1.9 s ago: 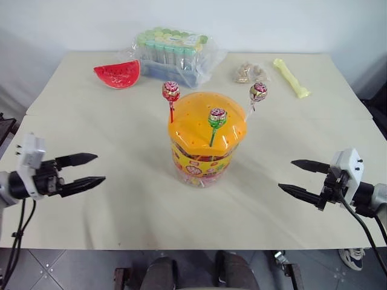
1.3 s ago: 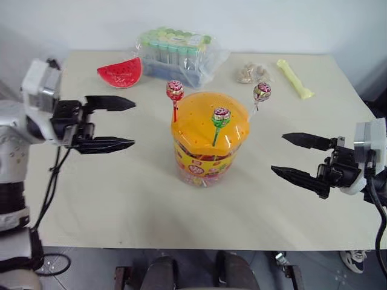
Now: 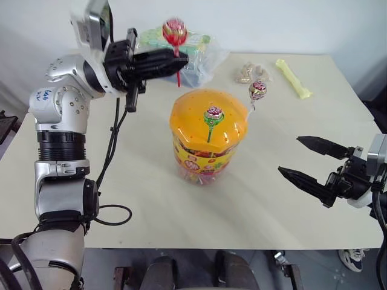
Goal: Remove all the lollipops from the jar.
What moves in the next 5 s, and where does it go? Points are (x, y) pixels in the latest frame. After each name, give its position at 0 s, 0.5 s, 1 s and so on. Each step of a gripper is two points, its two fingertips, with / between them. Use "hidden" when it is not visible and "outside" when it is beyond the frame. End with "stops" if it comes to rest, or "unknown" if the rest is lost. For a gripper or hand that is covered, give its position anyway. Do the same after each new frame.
red lollipop: (176, 44) (134, 87) (85, 158) (78, 162) (76, 163) (78, 163) hidden hidden hidden (73, 164) (76, 163)
green lollipop: (212, 122) (214, 119) (215, 119) (215, 119) (217, 118) (217, 118) (218, 118) (219, 110) (212, 81) (136, 98) (108, 147)
left gripper: (187, 56)/(189, 61) (142, 94)/(144, 98) (89, 161)/(90, 164) (87, 146)/(94, 149) (107, 116)/(122, 132) (172, 105)/(166, 140) (219, 105)/(208, 143) (233, 113)/(227, 129) (225, 87)/(224, 92) (144, 100)/(145, 103) (114, 147)/(115, 150)
right gripper: (296, 138)/(278, 168) (289, 138)/(274, 169) (280, 139)/(268, 171) (284, 136)/(272, 168) (288, 134)/(276, 166) (294, 131)/(279, 166) (300, 132)/(282, 168) (308, 133)/(286, 168) (306, 129)/(285, 166) (291, 128)/(278, 169) (274, 126)/(266, 165)

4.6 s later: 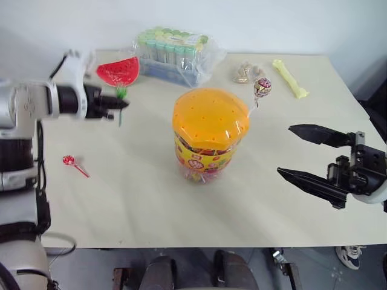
red lollipop: (73, 164) (76, 163) (74, 163) (73, 164) (72, 164) (72, 164) (71, 165) (69, 166) (67, 167) stops
green lollipop: (121, 101) (105, 159) (109, 157) (108, 156) (107, 154) (107, 154) (105, 155) (104, 156) stops
purple lollipop with white stick: (260, 94) (264, 94) (261, 94) (260, 94) (260, 94) (261, 94) (264, 83) (295, 61) (327, 141) (327, 157) (322, 159)
left gripper: (128, 102)/(129, 105) (111, 158)/(112, 161) (115, 138)/(120, 146) (116, 112)/(126, 127) (118, 94)/(129, 116) (127, 102)/(124, 137) (129, 108)/(125, 142) (128, 108)/(124, 142) (122, 114)/(117, 147) (120, 125)/(116, 156) (114, 124)/(119, 147)
right gripper: (288, 128)/(277, 169) (271, 126)/(264, 164) (280, 120)/(269, 155) (295, 114)/(280, 145) (298, 105)/(280, 134) (255, 94)/(240, 120) (242, 90)/(238, 100) (269, 71)/(266, 75) (315, 146)/(313, 148) (320, 156)/(314, 161) (318, 136)/(297, 152)

